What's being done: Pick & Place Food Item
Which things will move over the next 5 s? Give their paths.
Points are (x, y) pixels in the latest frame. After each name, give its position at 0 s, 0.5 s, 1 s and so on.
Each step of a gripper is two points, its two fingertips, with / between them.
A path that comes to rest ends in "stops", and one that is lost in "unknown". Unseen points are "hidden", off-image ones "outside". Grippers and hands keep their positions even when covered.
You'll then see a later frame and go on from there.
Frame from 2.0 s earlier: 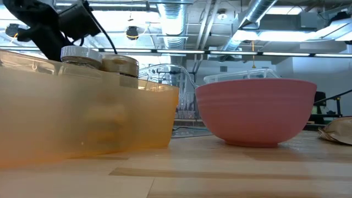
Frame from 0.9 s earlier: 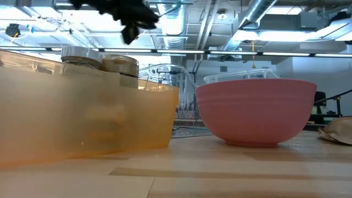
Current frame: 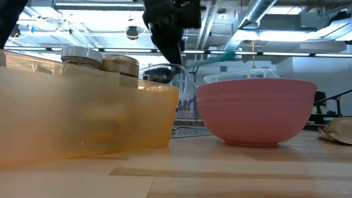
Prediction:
black spoon with teal handle: (188, 68) (187, 94) (186, 97) (186, 99) (186, 109) (186, 119) (186, 129) stops
robot's left gripper: (180, 71)/(180, 71) (171, 91)/(171, 91) (172, 94)/(172, 94) (174, 96)/(174, 96) (173, 104)/(173, 104) (174, 106)/(174, 106) (174, 106)/(174, 105) (186, 64)/(186, 62) (175, 11)/(177, 9) (161, 47)/(164, 47) (148, 93)/(150, 93)

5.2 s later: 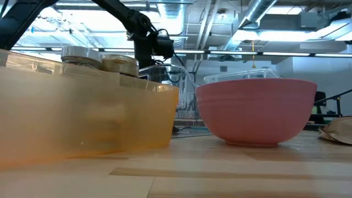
robot's left gripper: (143, 99)/(147, 100) (136, 107)/(142, 109) (131, 117)/(136, 119) (135, 116)/(141, 117) (135, 116)/(142, 117) (136, 117)/(142, 117) (131, 124)/(138, 125) (133, 125)/(136, 125) (135, 125)/(135, 125) (143, 106)/(143, 106) (147, 76)/(147, 75)

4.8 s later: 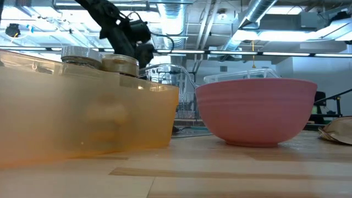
black utensil with teal handle: hidden (146, 59) (159, 25) hidden (189, 44) (188, 65) (187, 87) (187, 87) (188, 111) (190, 124) (190, 127)
robot's left gripper: (147, 88)/(147, 88) (146, 62)/(146, 61) (153, 29)/(153, 29) outside (181, 22)/(181, 21) (185, 80)/(186, 80) (185, 88)/(186, 88) (185, 88)/(186, 87) (185, 90)/(187, 83) (185, 90)/(187, 83) (190, 82)/(191, 75)

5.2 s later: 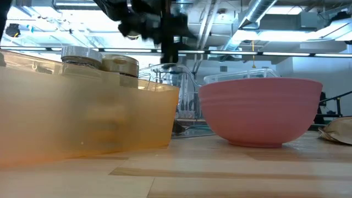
robot's left gripper: (197, 52)/(198, 44) outside outside (138, 20)/(141, 16) (109, 46)/(115, 45) (97, 98)/(103, 96) (112, 112)/(117, 107) (115, 122)/(120, 116) (119, 119)/(120, 119) (127, 102)/(127, 102) (91, 103)/(92, 102)

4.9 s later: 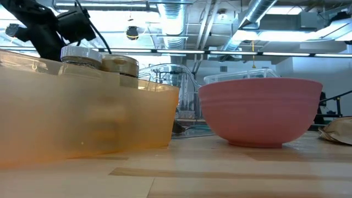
blue and yellow snack bag: hidden hidden hidden hidden hidden hidden hidden hidden hidden (132, 48) (131, 31)
robot's left gripper: (90, 105)/(91, 105) (92, 99)/(97, 97) (90, 110)/(102, 104) (91, 119)/(103, 115) (93, 117)/(101, 114) (94, 117)/(102, 114) (94, 124)/(107, 119) (101, 120)/(102, 120) (114, 97)/(114, 97) (129, 57)/(129, 57) (131, 10)/(131, 10)

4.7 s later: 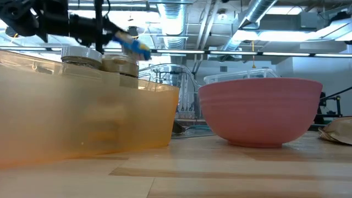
blue and yellow snack bag: (132, 48) (130, 22) (130, 10) (133, 10) (135, 11) (136, 8) (141, 4) (151, 1) (185, 5) (241, 26) (248, 49)
robot's left gripper: (132, 36)/(132, 36) (130, 5)/(130, 5) outside outside outside outside outside outside outside stops
robot's right gripper: outside outside outside/(151, 14) (147, 8)/(149, 25) (147, 10)/(149, 24) (145, 6)/(146, 13) (145, 5)/(145, 6) outside outside (238, 12)/(238, 12) (246, 40)/(246, 40)

